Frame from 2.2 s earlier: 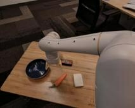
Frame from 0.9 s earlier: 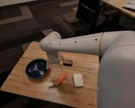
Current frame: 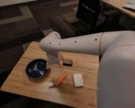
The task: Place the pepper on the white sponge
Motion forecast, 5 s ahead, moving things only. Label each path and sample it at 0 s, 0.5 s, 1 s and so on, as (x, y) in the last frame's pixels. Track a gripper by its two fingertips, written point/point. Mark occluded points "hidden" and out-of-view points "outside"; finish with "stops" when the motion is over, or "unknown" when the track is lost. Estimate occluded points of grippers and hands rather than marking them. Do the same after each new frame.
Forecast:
robot's right gripper: (49, 71)/(62, 69) (49, 71)/(62, 69) (49, 71)/(62, 69) (49, 70)/(62, 69) (49, 70)/(62, 69) (48, 72)/(61, 71) (48, 76)/(61, 76) (48, 76)/(61, 76) (50, 77)/(63, 77) (50, 78)/(63, 78) (54, 79)/(67, 80)

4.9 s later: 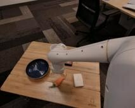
orange pepper with green stem: (59, 81) (59, 81) (59, 81) (59, 81) (59, 81) (59, 81) (59, 81) (59, 82) (61, 82) (62, 81) (63, 80)
robot's right gripper: (54, 79)/(67, 80) (54, 79)/(67, 80) (54, 80)/(67, 81) (54, 80)/(66, 81) (54, 80)/(66, 82) (54, 80)/(66, 81) (54, 80)/(65, 81) (59, 80)/(62, 80) (62, 79)/(63, 79) (64, 77)/(65, 78) (64, 77)/(65, 78)

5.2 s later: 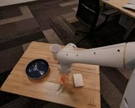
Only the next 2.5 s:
orange pepper with green stem: (63, 80) (64, 80) (66, 79) (68, 79) (70, 78) (72, 78)
robot's right gripper: (64, 77)/(65, 78) (67, 76)/(68, 76) (67, 76)/(68, 76) (69, 76)/(70, 76) (72, 75)/(73, 76) (73, 75)/(74, 76)

